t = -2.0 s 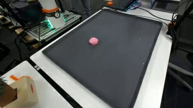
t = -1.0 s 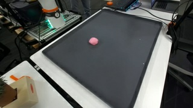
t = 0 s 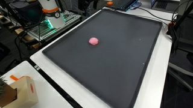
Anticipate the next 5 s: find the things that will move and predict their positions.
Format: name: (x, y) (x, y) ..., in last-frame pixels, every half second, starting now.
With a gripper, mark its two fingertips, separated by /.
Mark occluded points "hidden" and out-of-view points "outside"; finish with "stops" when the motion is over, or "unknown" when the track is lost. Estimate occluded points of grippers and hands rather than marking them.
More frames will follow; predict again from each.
gripper: (85, 16)/(94, 9) (93, 26)/(100, 19) (98, 31)/(101, 24) (101, 31)/(100, 24) (99, 32)/(96, 25) (98, 32)/(94, 25) (100, 33)/(95, 26) (102, 35)/(98, 27) (102, 39)/(103, 31) (98, 45)/(103, 38) (87, 50)/(98, 43)

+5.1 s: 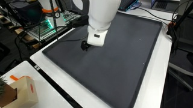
gripper: (86, 50)/(97, 44) (78, 48)/(91, 45) (77, 44)/(89, 44) (79, 41)/(91, 44) (79, 41)/(89, 45) (79, 40)/(89, 44) (81, 40)/(91, 43) (84, 39)/(96, 40) (87, 39)/(99, 36) (89, 40)/(99, 34) (90, 35)/(101, 28)

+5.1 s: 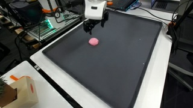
gripper: (90, 34)/(101, 27) (91, 27)/(102, 20) (90, 32)/(101, 25) (88, 38)/(98, 33) (87, 41)/(97, 36) (89, 42)/(96, 38) (92, 41)/(94, 40) (93, 41)/(93, 40) (93, 41)/(93, 41) (91, 41)/(94, 40) (89, 42)/(97, 38)

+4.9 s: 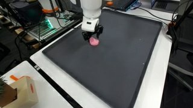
gripper: (89, 42)/(97, 38) (86, 41)/(96, 36) (87, 34)/(94, 28) (92, 30)/(95, 24) (95, 30)/(94, 24) (97, 31)/(92, 26) (97, 33)/(91, 27) (98, 34)/(92, 28) (100, 36)/(95, 30) (101, 39)/(98, 32) (102, 41)/(102, 33)

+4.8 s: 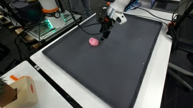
gripper: (102, 40)/(100, 33) (101, 43)/(104, 36) (95, 46)/(103, 40) (90, 48)/(101, 44) (85, 47)/(98, 46) (83, 43)/(95, 45) (83, 42)/(93, 46) (82, 41)/(92, 46) (82, 41)/(92, 46) (83, 41)/(92, 45) (85, 38)/(95, 42)

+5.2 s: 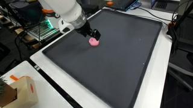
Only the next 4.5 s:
gripper: (86, 36)/(97, 39) (87, 30)/(100, 33) (87, 29)/(100, 32) (88, 30)/(100, 33) (88, 34)/(99, 37) (88, 37)/(98, 41) (91, 40)/(96, 42) (93, 41)/(94, 41) (93, 41)/(94, 41) (91, 40)/(96, 42)

